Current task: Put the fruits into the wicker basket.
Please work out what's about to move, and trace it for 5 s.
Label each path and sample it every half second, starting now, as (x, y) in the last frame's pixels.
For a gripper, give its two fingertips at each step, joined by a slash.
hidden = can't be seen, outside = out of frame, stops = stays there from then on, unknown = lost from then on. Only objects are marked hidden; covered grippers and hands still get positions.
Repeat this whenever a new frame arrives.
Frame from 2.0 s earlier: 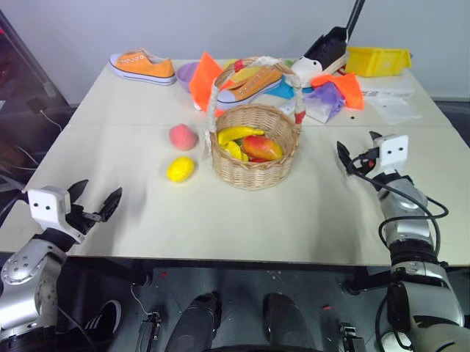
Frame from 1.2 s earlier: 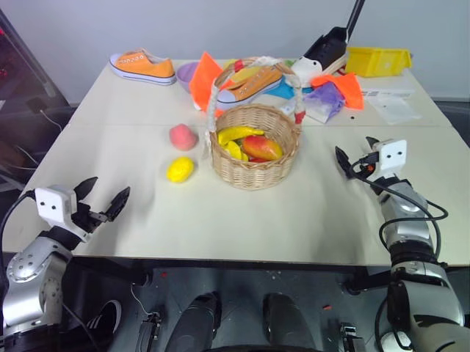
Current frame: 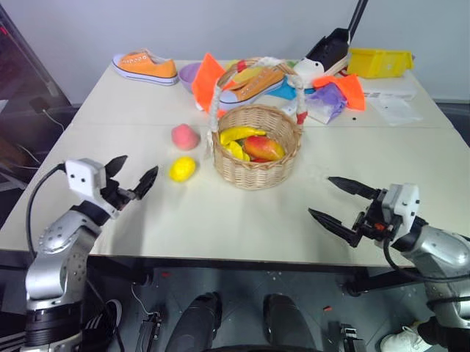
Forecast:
yellow lemon: (181, 169) (181, 169) (187, 166) (190, 166) (191, 148) (253, 109) (259, 150) (264, 150) (264, 150) (260, 149) (260, 149)
left gripper: (127, 155)/(158, 166) (157, 157)/(184, 168) (175, 156)/(196, 171) (181, 157)/(201, 170) (183, 141)/(206, 153) (243, 103)/(270, 112) (234, 109)/(262, 124) (151, 128)/(180, 141) (135, 136)/(165, 142) (163, 107)/(192, 113) (177, 126)/(201, 133)
right gripper: (308, 209)/(328, 178) (287, 216)/(297, 177) (278, 214)/(288, 176) (276, 209)/(288, 171) (275, 202)/(288, 164) (275, 194)/(293, 158) (283, 191)/(303, 156) (272, 186)/(292, 151) (268, 186)/(286, 150) stops

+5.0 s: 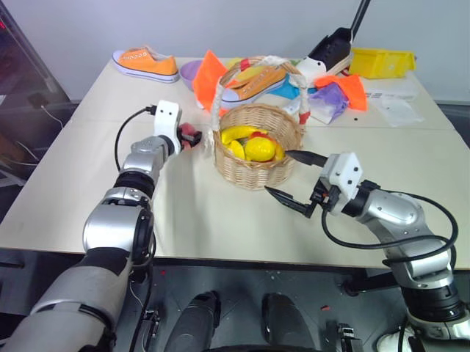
yellow lemon: (260, 149) (260, 149) (260, 149) (263, 149) (263, 148) (258, 148) (258, 147) (257, 147) (315, 144) (397, 145) (413, 161)
pink peach: (185, 136) (182, 136) (170, 148) (241, 124) (244, 126) (245, 126) (246, 125) (247, 123) (311, 118) (400, 118) (421, 139)
wicker basket: (258, 136) (258, 136) (259, 136) (262, 135) (261, 134) (256, 135) (256, 134) (255, 133) (318, 129) (404, 129) (417, 148)
red-yellow mango: (267, 147) (266, 147) (267, 147) (270, 146) (272, 145) (270, 146) (269, 145) (268, 145) (330, 144) (415, 147) (427, 165)
yellow banana: (240, 133) (240, 133) (242, 133) (245, 133) (244, 133) (240, 133) (240, 132) (239, 131) (300, 125) (385, 122) (404, 136)
yellow starfruit: (235, 150) (235, 150) (236, 150) (238, 150) (236, 148) (232, 147) (232, 146) (231, 145) (289, 139) (370, 134) (390, 147)
left gripper: (177, 126)/(201, 133) (174, 128)/(195, 134) (159, 138)/(185, 148) (229, 109)/(257, 119) (232, 106)/(261, 117) (213, 135)/(240, 156) (187, 149)/(212, 170) (160, 163)/(183, 184) (181, 160)/(201, 182) (212, 155)/(227, 181) (217, 164)/(228, 191)
right gripper: (264, 186)/(284, 152) (266, 188)/(286, 154) (276, 178)/(299, 147) (279, 165)/(303, 134) (282, 161)/(309, 133) (287, 150)/(314, 125) (289, 135)/(309, 121) (290, 120)/(304, 116) (362, 118)/(375, 117) (459, 126)/(469, 125) (467, 146)/(469, 143)

